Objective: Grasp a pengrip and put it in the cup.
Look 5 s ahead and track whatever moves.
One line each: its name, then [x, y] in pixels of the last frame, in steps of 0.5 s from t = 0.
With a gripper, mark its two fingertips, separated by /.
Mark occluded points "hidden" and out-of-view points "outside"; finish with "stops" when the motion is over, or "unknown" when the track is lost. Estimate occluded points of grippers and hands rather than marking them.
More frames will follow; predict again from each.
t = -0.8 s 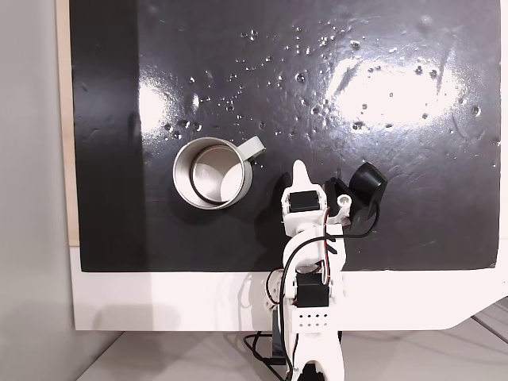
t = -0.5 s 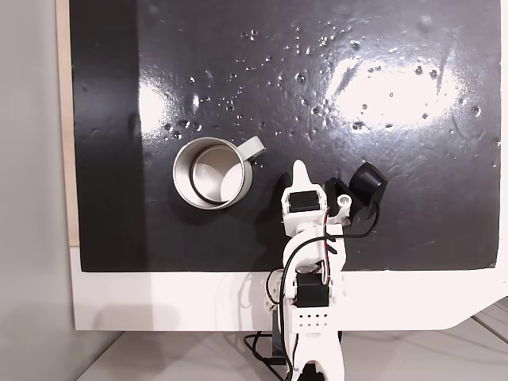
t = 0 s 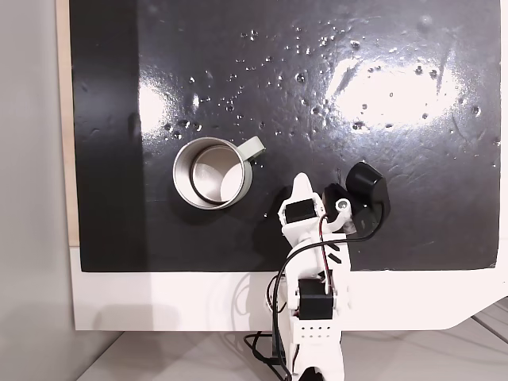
gripper: [309, 176]/[309, 176] [329, 189]/[329, 189] [346, 205]/[346, 205] [371, 206]/[360, 189] [375, 210]/[362, 191] [381, 206]/[380, 205] [376, 191]/[376, 190] [313, 173]/[312, 172] [243, 149]/[242, 148] [212, 159]/[211, 158] [212, 159]/[190, 131]

